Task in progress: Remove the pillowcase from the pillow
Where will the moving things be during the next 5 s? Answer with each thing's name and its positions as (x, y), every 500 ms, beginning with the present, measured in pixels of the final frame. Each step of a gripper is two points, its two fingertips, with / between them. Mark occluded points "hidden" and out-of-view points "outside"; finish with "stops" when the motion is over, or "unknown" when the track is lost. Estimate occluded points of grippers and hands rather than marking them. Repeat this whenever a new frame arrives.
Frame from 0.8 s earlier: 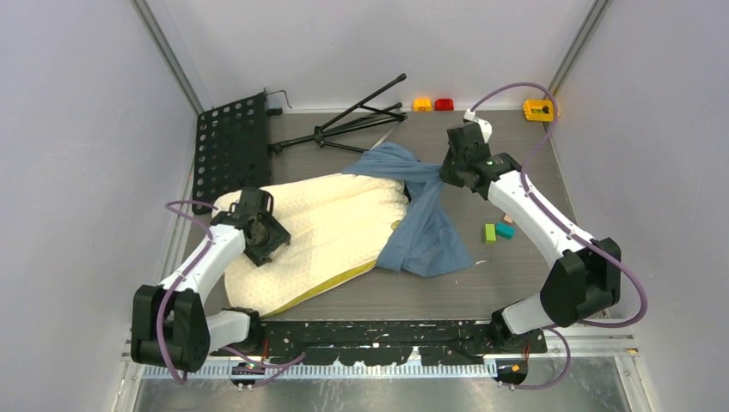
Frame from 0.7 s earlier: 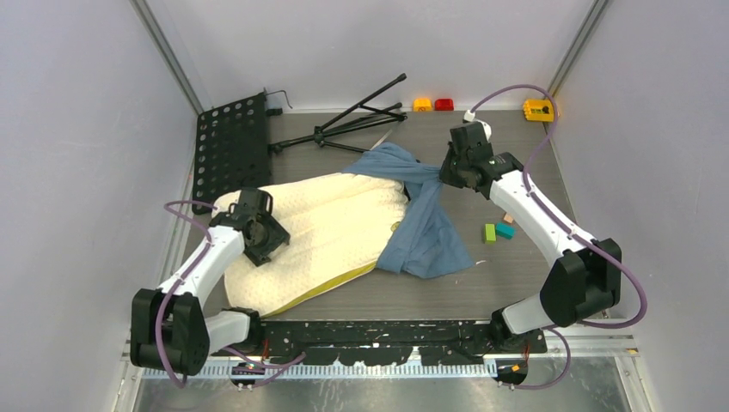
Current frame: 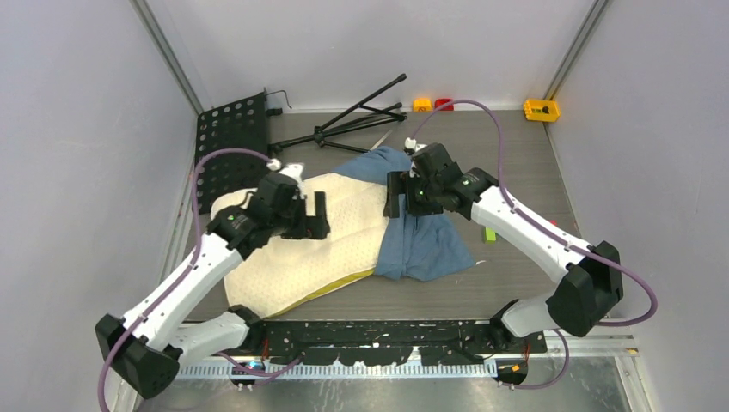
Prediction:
cream pillow with yellow band: (308, 237) (308, 237) (308, 237) (308, 234) (295, 231) (288, 224) (284, 218) (252, 196) (260, 194) (318, 172) (342, 187)
blue pillowcase: (413, 214) (412, 215) (412, 215) (413, 210) (419, 218) (412, 220) (400, 222) (396, 212) (442, 191) (519, 146) (498, 168)
robot's left gripper: (295, 226)/(328, 228) (337, 237)/(358, 267) (336, 239)/(356, 267) (337, 235)/(337, 235) (292, 221)/(294, 221) (284, 220)/(285, 220) (277, 210)/(278, 210) (231, 161)/(232, 161) (253, 154)/(255, 154) (315, 126)/(316, 126) (278, 119)/(321, 124)
robot's right gripper: (386, 213)/(415, 210) (406, 228)/(418, 228) (413, 225)/(415, 225) (449, 204)/(450, 204) (482, 197)/(483, 197) (434, 204)/(462, 211) (403, 220)/(431, 219) (432, 219)/(434, 219) (485, 147)/(485, 147) (506, 84)/(508, 85) (494, 117)/(524, 132)

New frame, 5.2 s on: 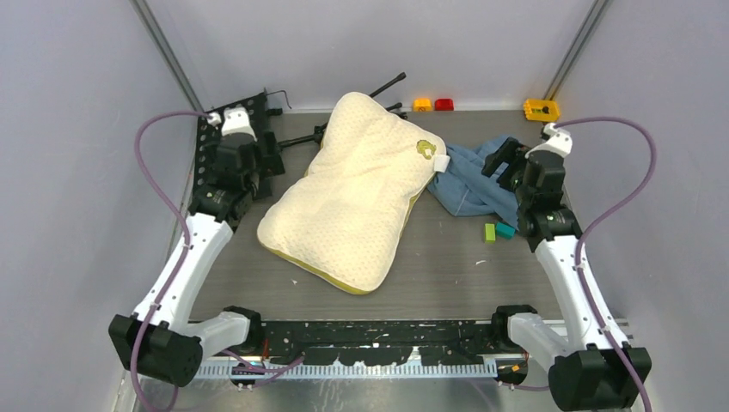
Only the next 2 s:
robot's left gripper: (237, 162)/(275, 154) (245, 195)/(278, 190) (243, 206)/(275, 200) (246, 199)/(277, 195) (245, 199)/(276, 194)
robot's right gripper: (489, 157)/(518, 170) (479, 191)/(509, 198) (479, 203)/(507, 210) (478, 195)/(507, 203) (478, 194)/(507, 202)

